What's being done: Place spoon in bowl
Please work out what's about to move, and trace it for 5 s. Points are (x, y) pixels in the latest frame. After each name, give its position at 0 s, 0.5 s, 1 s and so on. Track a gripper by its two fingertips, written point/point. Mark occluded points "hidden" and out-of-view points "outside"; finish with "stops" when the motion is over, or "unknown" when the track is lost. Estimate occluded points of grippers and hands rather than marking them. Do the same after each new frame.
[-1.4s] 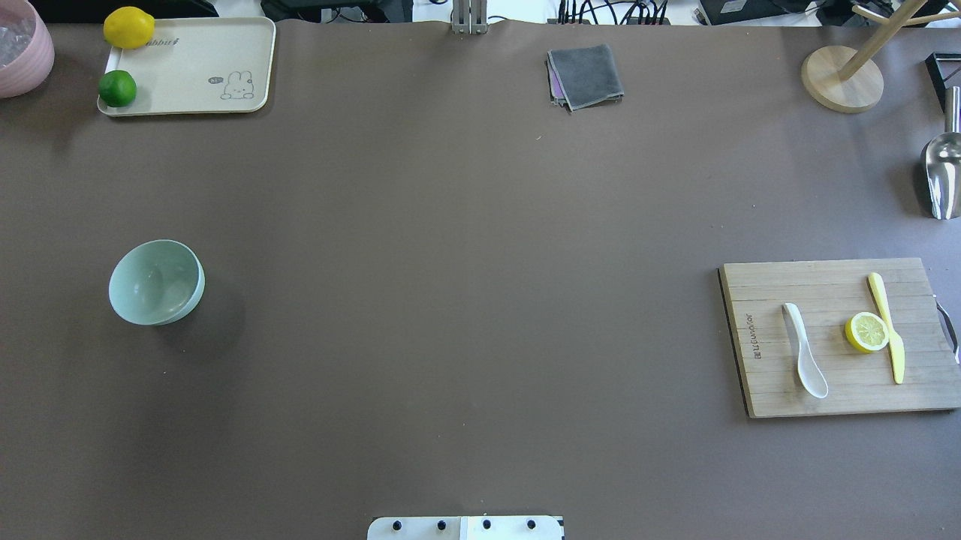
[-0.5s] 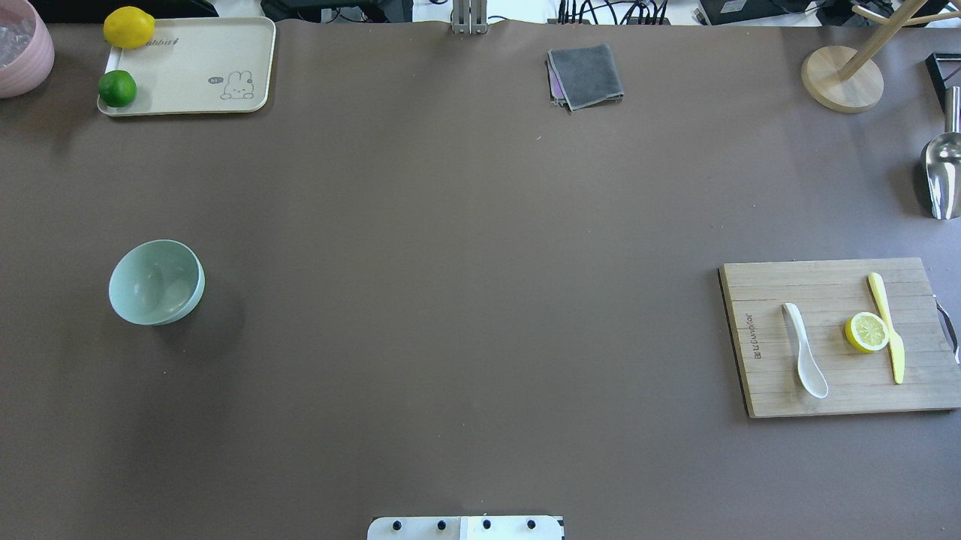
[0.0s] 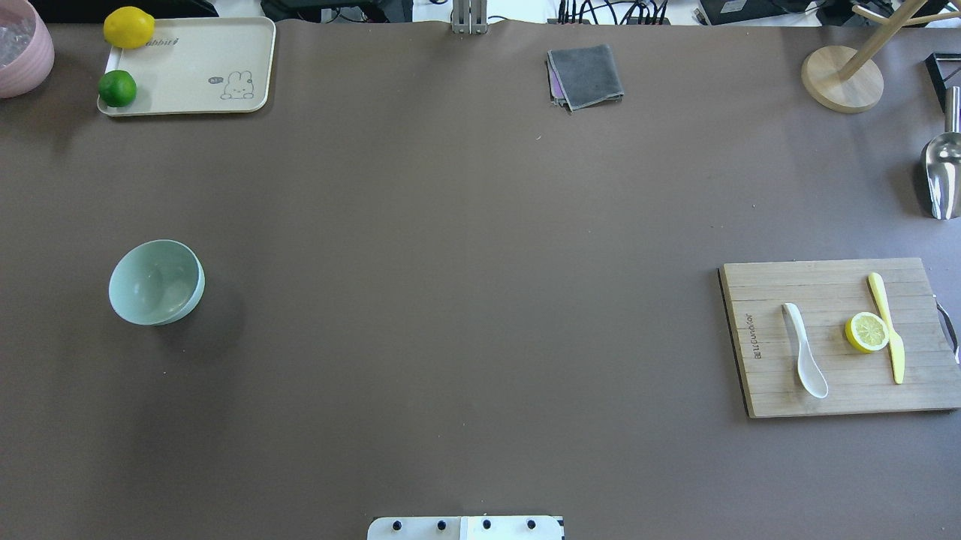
robot's left gripper: outside outside outside outside outside outside outside/(1, 157) (60, 193)/(105, 193) (103, 216)/(146, 216) (113, 256)/(154, 259) (121, 278)/(149, 281)
robot's right gripper: outside outside outside outside outside outside outside outside (944, 162)/outside (936, 165)/outside (931, 166)/outside

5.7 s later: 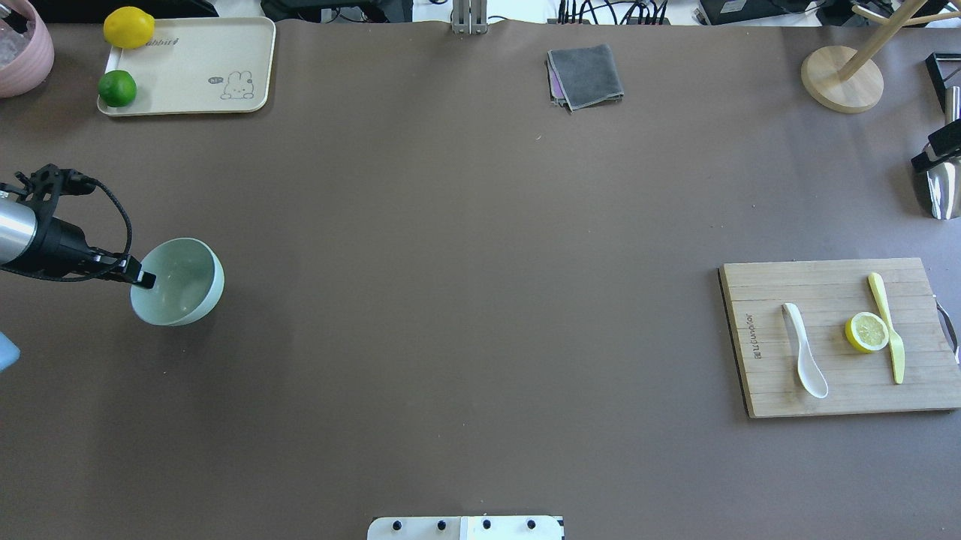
light green bowl: (177, 282) (275, 259) (372, 237) (434, 260) (445, 270) stops
robot's left gripper: (172, 273)/(174, 273) (254, 212)/(256, 212) (365, 245)/(367, 244) (405, 270)/(408, 270) (406, 275)/(422, 275) (375, 240)/(427, 236) (336, 195)/(395, 192) (317, 182)/(377, 181) stops
robot's right gripper: (915, 167)/outside (893, 173)/(949, 173) (875, 183)/(930, 180) (858, 188)/(913, 188) (839, 197)/(894, 195) (810, 218)/(866, 215) (785, 264)/(844, 259) (780, 296)/(837, 291) (770, 307)/(823, 301) (764, 318)/(817, 311) (772, 335)/(822, 328)

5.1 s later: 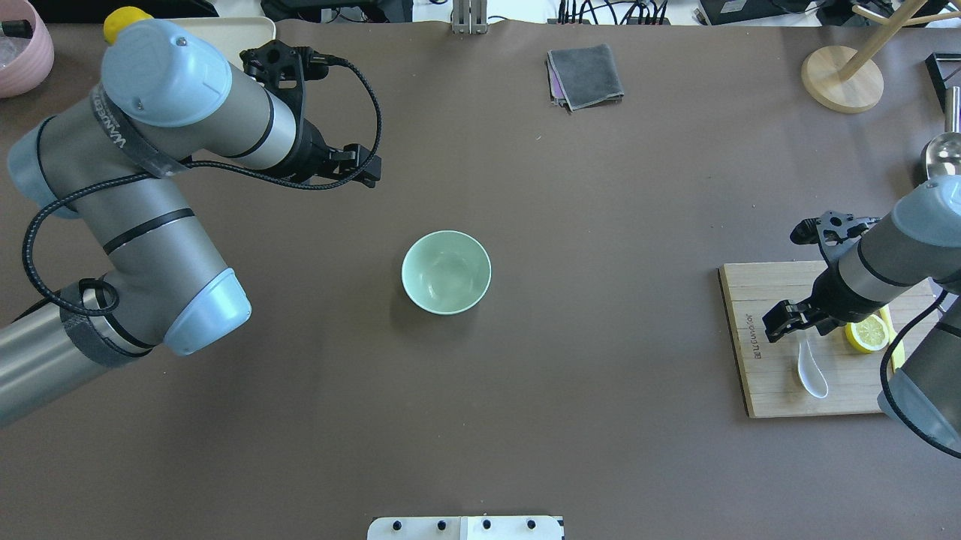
white ceramic spoon: (806, 354) (807, 352) (805, 342) (769, 274) (661, 221) (568, 199) (476, 217) (452, 255) (442, 262) stops
robot's left gripper: (314, 180)/(373, 181) (314, 181)/(374, 182) (314, 181)/(373, 182) (253, 153)/(310, 166) (114, 141)/(171, 157) (30, 145)/(90, 157) (21, 148)/(81, 158) (21, 144)/(81, 154) (23, 142)/(83, 152) (24, 148)/(84, 157) (7, 143)/(69, 153)
robot's right gripper: (775, 336)/(820, 330) (797, 338)/(808, 337) (794, 321)/(803, 320) (756, 257)/(765, 256) (635, 199)/(645, 198) (520, 180)/(530, 179) (464, 212)/(473, 210) (447, 242)/(456, 240) (432, 248)/(455, 244) (497, 191)/(551, 181) (707, 141)/(759, 129)

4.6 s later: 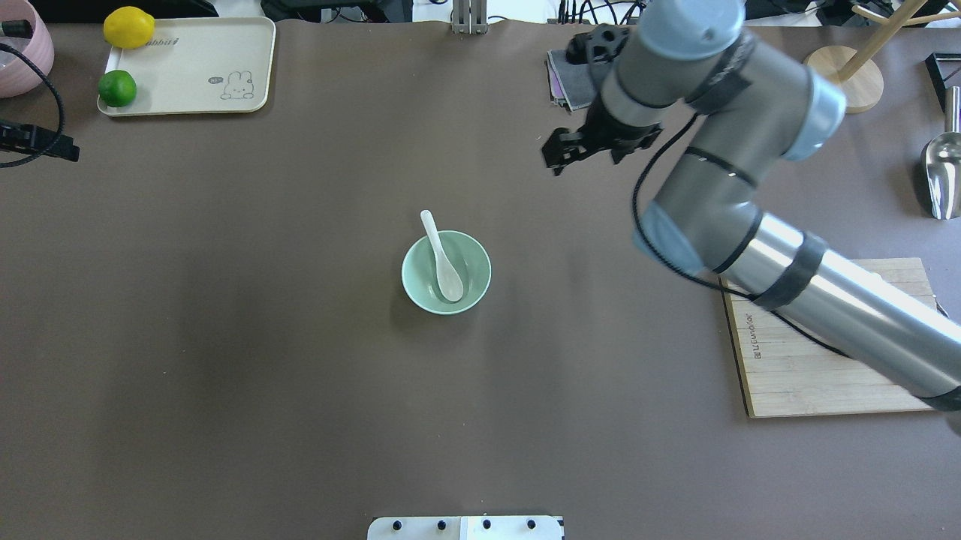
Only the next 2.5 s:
robot's left gripper: (20, 147)/(81, 157) (5, 143)/(68, 153) outside/(56, 151) outside outside outside
robot's right gripper: (552, 172)/(607, 161) (767, 138)/(818, 125) (943, 154)/outside outside outside outside

